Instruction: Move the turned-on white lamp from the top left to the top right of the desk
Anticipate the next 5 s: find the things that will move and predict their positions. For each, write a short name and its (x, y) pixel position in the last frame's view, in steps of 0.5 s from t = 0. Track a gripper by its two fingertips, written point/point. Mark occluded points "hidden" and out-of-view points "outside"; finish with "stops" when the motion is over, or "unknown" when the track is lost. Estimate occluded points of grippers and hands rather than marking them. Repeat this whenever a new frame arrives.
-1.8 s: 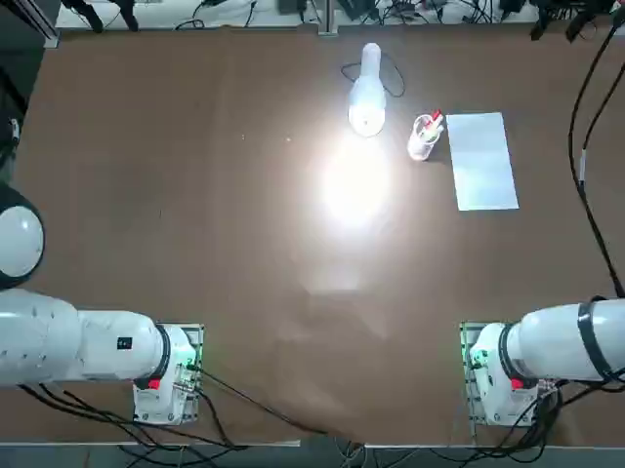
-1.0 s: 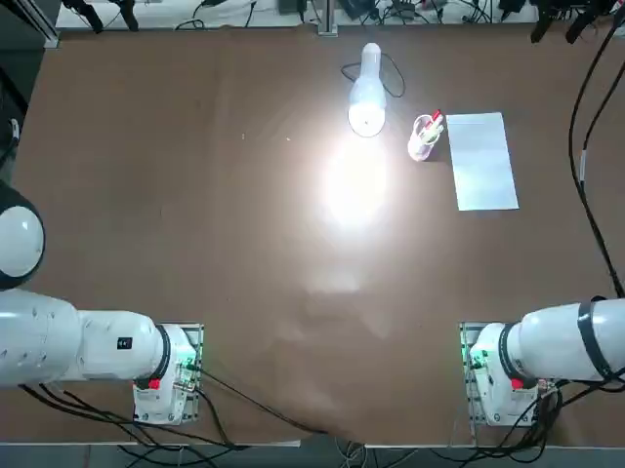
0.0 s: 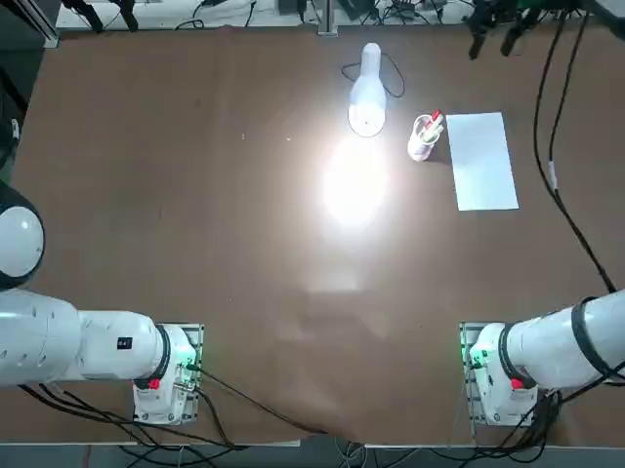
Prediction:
white desk lamp: (367, 95) (367, 95) (367, 95) (367, 95) (367, 95) (367, 95) (367, 95) (367, 95) (367, 93) (377, 78) (419, 31)
right gripper: (472, 58)/(505, 55) (395, 61)/(429, 64) (380, 63)/(413, 66) (364, 65)/(397, 69) (353, 67)/(385, 70) (355, 68)/(384, 71) (357, 70)/(383, 72) (360, 70)/(380, 72) (363, 67)/(378, 69) (376, 47)/(390, 49) (425, 9)/(440, 10)

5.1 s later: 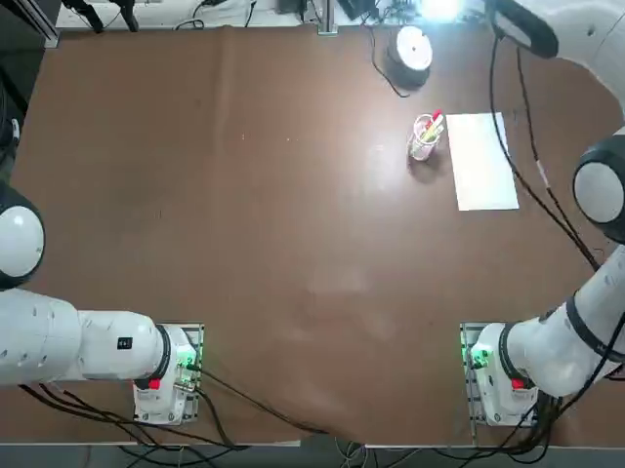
white desk lamp: (430, 20) (479, 18) (536, 36) (540, 41) (543, 46) (545, 50) (539, 53) (539, 55) stops
right gripper: (437, 0)/(452, 0) (492, 0)/(507, 0) (544, 0)/(559, 0) (549, 4)/(563, 6) (554, 8)/(568, 12) (558, 12)/(571, 18) (554, 20)/(566, 27) (553, 24)/(565, 32) (551, 26)/(563, 34) (549, 28)/(562, 37) (543, 28)/(563, 40)

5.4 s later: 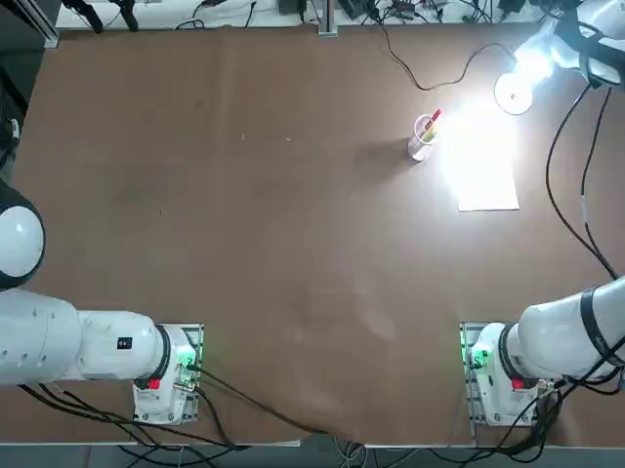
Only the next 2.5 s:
right gripper: (536, 26)/(564, 44) (537, 23)/(565, 39) (537, 20)/(566, 35) (535, 13)/(568, 23) (539, 22)/(573, 29) (541, 32)/(575, 38)

